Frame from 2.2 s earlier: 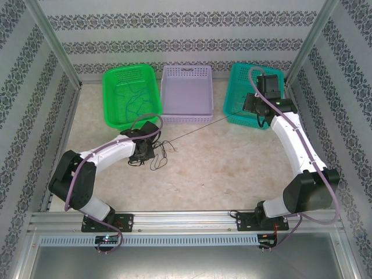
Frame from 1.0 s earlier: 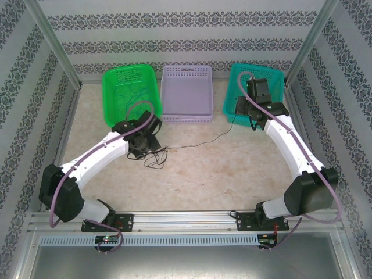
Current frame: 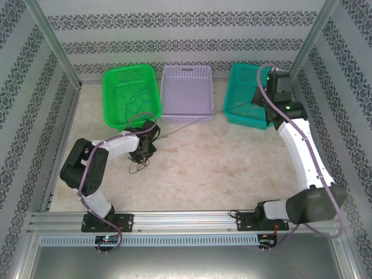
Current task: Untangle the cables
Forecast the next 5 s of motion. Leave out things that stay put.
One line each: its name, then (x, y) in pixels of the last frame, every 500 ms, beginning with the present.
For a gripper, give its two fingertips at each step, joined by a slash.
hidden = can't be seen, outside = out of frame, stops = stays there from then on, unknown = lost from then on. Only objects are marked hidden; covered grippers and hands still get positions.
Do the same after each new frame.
thin black cable: (188, 126) (210, 124) (220, 112) (235, 102) hidden (272, 87) (234, 103) (205, 128) (207, 147) stops
thin black cable: (141, 158) (150, 153) (152, 149) (153, 147) (154, 157) (150, 162) (145, 162) stops
robot's left gripper: (143, 158)/(145, 157) (143, 158)/(144, 156) (143, 157)/(143, 156) (142, 156)/(142, 156) (139, 156)/(139, 155) (133, 148)/(137, 143) (130, 119)/(139, 107) (124, 128)/(131, 117) (157, 142)/(164, 136) (174, 151)/(182, 147) (179, 149)/(182, 148)
robot's right gripper: (263, 93)/(264, 93) (284, 62)/(284, 62) (287, 49)/(288, 49) (334, 33)/(334, 33) outside (296, 24)/(296, 24) (275, 11)/(276, 12) (228, 103)/(228, 103) (230, 116)/(231, 116) (232, 115)/(233, 115) (233, 115)/(234, 115)

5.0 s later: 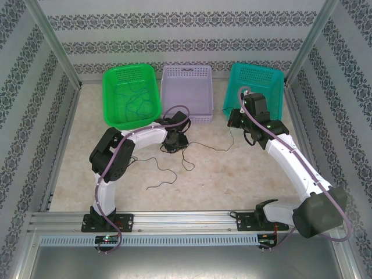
thin black cable: (208, 146) (206, 142) (200, 119) (190, 118) (202, 114) (216, 115) (215, 126) (214, 133) (213, 133) (212, 133) (209, 133)
robot's left gripper: (179, 149)/(183, 148) (169, 147)/(169, 147) (120, 138)/(120, 138) (97, 139)/(97, 139) (114, 138)/(114, 138) (160, 128)/(160, 128) (176, 120)/(186, 113) (200, 73)/(204, 60) (211, 82)/(213, 74) (211, 81)/(212, 75) (209, 79)/(209, 79)
robot's right gripper: (233, 115)/(234, 115) (246, 111)/(246, 111) (279, 94)/(280, 94) (285, 92)/(285, 92) (274, 64)/(275, 65) (250, 42)/(250, 42) (246, 59)/(246, 59) (235, 72)/(235, 71) (226, 76)/(226, 76) (223, 80)/(223, 80) (221, 82)/(222, 82)

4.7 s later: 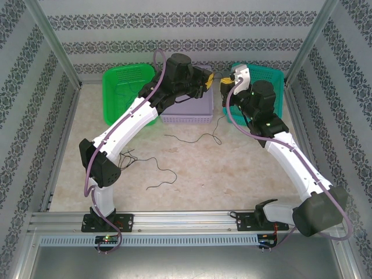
thin black cable: (211, 133) (208, 133) (204, 134) (202, 134) (203, 134) (204, 133) (203, 133) (201, 133) (201, 132) (198, 132) (197, 130)
robot's left gripper: (211, 79)/(211, 76) (206, 79)/(206, 79) (210, 78)/(210, 78) (210, 63)/(210, 63) (183, 83)/(188, 76) (185, 103)/(187, 90) (192, 100)/(192, 87) (192, 98)/(190, 83) (193, 97)/(192, 88) (192, 86)/(192, 86) (196, 84)/(196, 84)
robot's right gripper: (222, 81)/(222, 81) (221, 84)/(222, 83) (210, 87)/(211, 87) (197, 101)/(197, 101) (207, 101)/(208, 101) (210, 93)/(211, 92) (208, 93)/(208, 93) (206, 92)/(206, 92) (201, 96)/(201, 96) (194, 105)/(194, 104) (198, 101)/(203, 100)

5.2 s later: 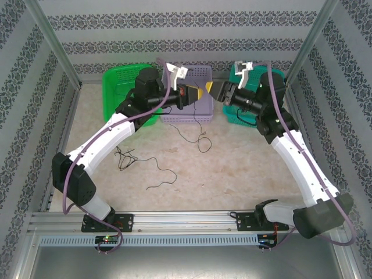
thin black cable: (196, 129) (196, 131) (196, 131) (196, 131) (207, 133) (209, 134) (211, 135) (212, 135) (210, 133) (207, 123) (214, 125)
robot's left gripper: (202, 92)/(202, 92) (206, 104)/(206, 104) (206, 104)/(206, 104) (206, 103)/(206, 104) (171, 103)/(181, 100) (167, 136)/(176, 131) (173, 131)/(180, 126) (175, 130)/(178, 129) (174, 131)/(174, 131) (186, 90)/(186, 90) (191, 106)/(191, 106)
robot's right gripper: (206, 86)/(210, 86) (200, 91)/(204, 92) (200, 97)/(204, 96) (203, 95)/(203, 95) (227, 83)/(228, 83) (242, 84)/(243, 84) (242, 89)/(242, 89) (245, 89)/(245, 89) (245, 90)/(246, 90) (239, 83)/(240, 83) (240, 81)/(240, 81)

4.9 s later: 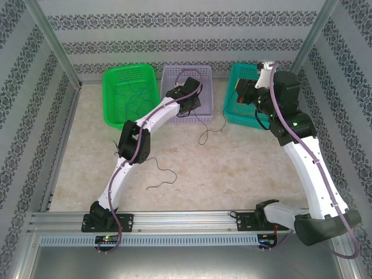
thin black cable: (213, 124) (219, 129) (227, 130) (211, 109) (203, 115) (198, 124) (195, 127) stops
lavender plastic basket: (187, 94) (188, 106) (190, 115) stops
robot's left gripper: (191, 104)/(191, 104) (193, 122)/(193, 122) (195, 124)/(195, 124) (174, 119)/(174, 119) (180, 126)/(180, 126) (175, 127)/(187, 123) (158, 112)/(172, 105) (121, 156)/(131, 146) (125, 169)/(133, 161) (123, 168)/(130, 159) (118, 168)/(126, 159)
robot's right gripper: (239, 81)/(239, 81) (243, 81)/(243, 81) (257, 63)/(257, 63) (245, 17)/(245, 17) (217, 43)/(218, 43) (202, 78)/(202, 78) (193, 92)/(200, 93) (198, 83)/(206, 83) (175, 179)/(183, 171) (161, 190)/(165, 178) (153, 193)/(152, 182)

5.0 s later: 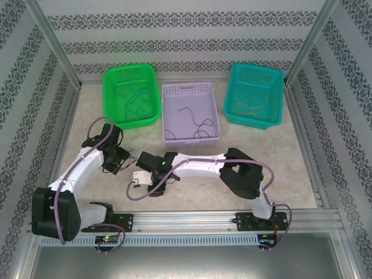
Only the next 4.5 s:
thin black cable: (143, 163) (143, 163) (144, 161) (152, 159) (166, 159) (167, 158) (175, 148) (182, 137) (189, 128) (193, 124)
robot's left gripper: (118, 168)/(126, 159) (119, 168)/(126, 159) (115, 162)/(123, 153) (117, 162)/(125, 154) (133, 161)/(144, 154) (140, 155)/(149, 149) (141, 148)/(141, 148) (125, 155)/(125, 155) (124, 154)/(124, 154) (120, 152)/(121, 152)
robot's right gripper: (152, 192)/(152, 182) (153, 189)/(153, 189) (158, 169)/(158, 168) (176, 132)/(177, 132) (181, 127)/(181, 127) (185, 126)/(186, 126) (205, 115)/(206, 115) (263, 49)/(263, 49) (266, 23)/(267, 23) (261, 37)/(261, 37)

